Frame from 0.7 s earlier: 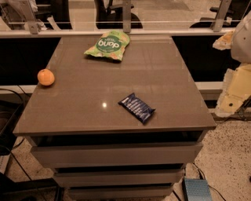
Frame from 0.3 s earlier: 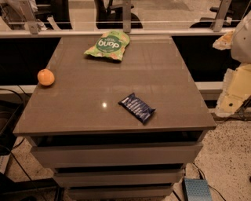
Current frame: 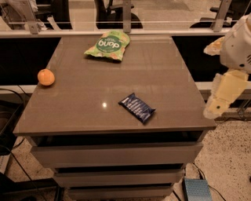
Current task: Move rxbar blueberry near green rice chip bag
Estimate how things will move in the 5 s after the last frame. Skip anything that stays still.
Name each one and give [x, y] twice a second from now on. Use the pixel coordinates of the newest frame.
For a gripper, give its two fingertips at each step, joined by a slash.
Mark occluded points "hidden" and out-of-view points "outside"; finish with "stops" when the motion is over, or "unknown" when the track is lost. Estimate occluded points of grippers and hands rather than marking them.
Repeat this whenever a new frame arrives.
dark blue rxbar snack bar: [137, 108] [137, 108] [137, 108] [137, 108] [136, 106] [135, 103] [135, 104] [146, 90] [153, 77] [149, 68] [143, 61]
robot gripper with yellow fingers: [208, 115]/[205, 51] [178, 121]/[177, 64] [157, 124]/[161, 73] [144, 125]/[150, 82] [139, 119]/[144, 91] [137, 114]/[140, 96] [138, 112]/[140, 97] [148, 98]/[150, 83] [156, 85]/[158, 69] [152, 76]/[154, 62] [145, 67]/[147, 55]

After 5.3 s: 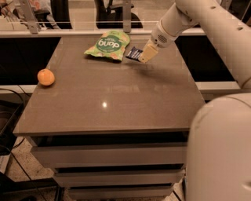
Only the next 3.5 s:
dark blue rxbar snack bar: [138, 55] [131, 53] [127, 52] [127, 53] stops
robot gripper with yellow fingers: [141, 61]/[143, 50] [134, 58]/[136, 48] [130, 57]/[132, 47] [128, 59]/[132, 43] [126, 61]/[132, 40] [129, 63]/[137, 37] [142, 66]/[152, 37] [155, 68]/[166, 36]

